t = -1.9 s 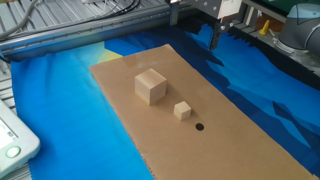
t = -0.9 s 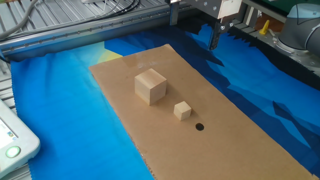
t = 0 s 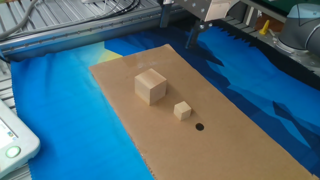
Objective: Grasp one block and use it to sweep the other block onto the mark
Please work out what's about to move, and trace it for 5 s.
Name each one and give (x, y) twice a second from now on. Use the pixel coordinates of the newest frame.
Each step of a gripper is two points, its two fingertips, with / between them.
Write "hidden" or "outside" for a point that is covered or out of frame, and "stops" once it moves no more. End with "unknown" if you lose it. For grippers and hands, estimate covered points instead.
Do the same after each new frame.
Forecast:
gripper: (177, 34)/(175, 33) (177, 34)/(175, 32) (179, 34)/(177, 32) (183, 37)/(181, 36) (189, 39)/(186, 38) (189, 39)/(187, 38) (194, 37)/(192, 36) (190, 36)/(188, 34) (188, 34)/(186, 33) (183, 36)/(181, 34) (160, 41)/(157, 40)

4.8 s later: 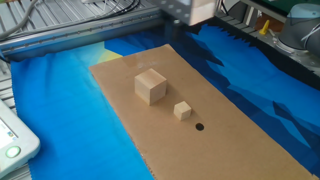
gripper: (174, 37)/(172, 36) (153, 44)/(150, 42) (153, 44)/(132, 36) (156, 44)/(125, 33) (151, 48)/(123, 33) (152, 59)/(125, 43) (147, 60)/(123, 41) (144, 49)/(132, 39) (141, 48)/(130, 38) (134, 44)/(132, 42) (135, 45)/(133, 44)

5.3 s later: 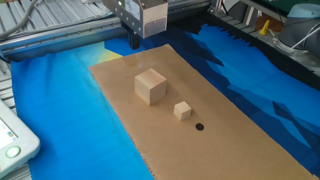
gripper: (136, 45)/(134, 44) (133, 51)/(131, 50) (118, 80)/(116, 78) (118, 88)/(116, 86) (123, 87)/(116, 81) (139, 86)/(115, 69) (153, 89)/(123, 67) (156, 88)/(133, 70) (150, 87)/(135, 73) (149, 87)/(133, 73) (152, 89)/(136, 76)

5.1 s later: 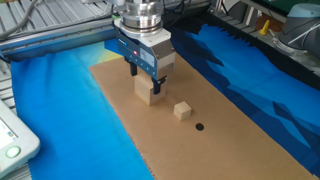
gripper: (151, 87)/(139, 77) (151, 86)/(140, 77) (147, 85)/(142, 80) (147, 85)/(142, 80) (147, 85)/(142, 80) (147, 83)/(142, 79) (152, 87)/(141, 79) (150, 89)/(139, 80) (158, 83)/(146, 75) (156, 85)/(145, 76) (152, 84)/(147, 80)

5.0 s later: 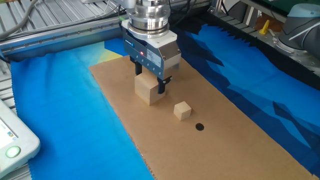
gripper: (152, 84)/(147, 80) (151, 83)/(149, 82) (151, 84)/(150, 83) (160, 90)/(143, 78) (151, 82)/(150, 80) (158, 86)/(147, 78) (161, 88)/(144, 76) (158, 87)/(142, 74) (148, 79)/(146, 77) (150, 80)/(148, 78) (152, 81)/(150, 80)

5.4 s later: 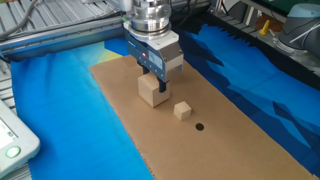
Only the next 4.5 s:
large wooden cube: (154, 89) (158, 92) (165, 95) (168, 97) (172, 98) (174, 99) (172, 98) (173, 99) (176, 100) (176, 100)
small wooden cube: (182, 111) (182, 111) (182, 111) (183, 111) (185, 113) (187, 115) (187, 115) (188, 116) stops
gripper: (155, 83)/(153, 81) (161, 86)/(159, 84) (166, 88)/(165, 86) (170, 90)/(169, 88) (174, 92)/(172, 90) (176, 92)/(175, 91) (173, 90)/(172, 89) (175, 92)/(173, 90) stops

